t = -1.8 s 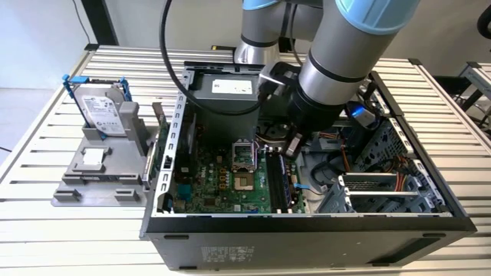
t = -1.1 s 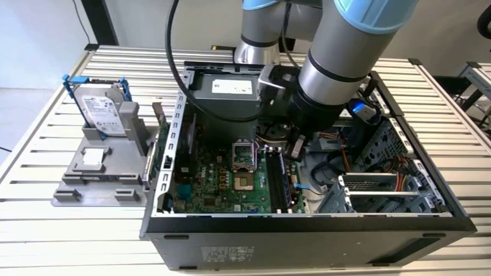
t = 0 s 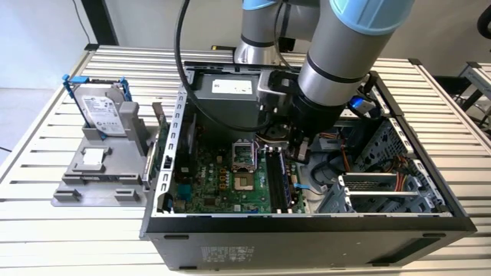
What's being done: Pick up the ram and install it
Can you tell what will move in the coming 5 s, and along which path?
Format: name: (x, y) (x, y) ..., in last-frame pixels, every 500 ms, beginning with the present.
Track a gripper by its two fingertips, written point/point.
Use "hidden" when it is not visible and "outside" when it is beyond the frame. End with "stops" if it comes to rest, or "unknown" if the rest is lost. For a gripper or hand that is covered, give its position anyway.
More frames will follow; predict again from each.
gripper: (290, 157)/(290, 157) (289, 159)/(289, 159) (288, 160)/(288, 160) (288, 160)/(288, 160) (287, 163)/(287, 163) (286, 166)/(286, 166) (288, 168)/(288, 168) (288, 170)/(288, 170) (287, 172)/(287, 172) (288, 170)/(288, 170) (290, 164)/(290, 164)

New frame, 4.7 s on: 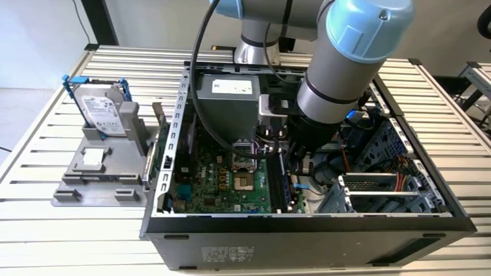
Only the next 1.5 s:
gripper: (289, 168)/(289, 168) (291, 161)/(291, 161) (294, 154)/(294, 154) (296, 147)/(296, 147)

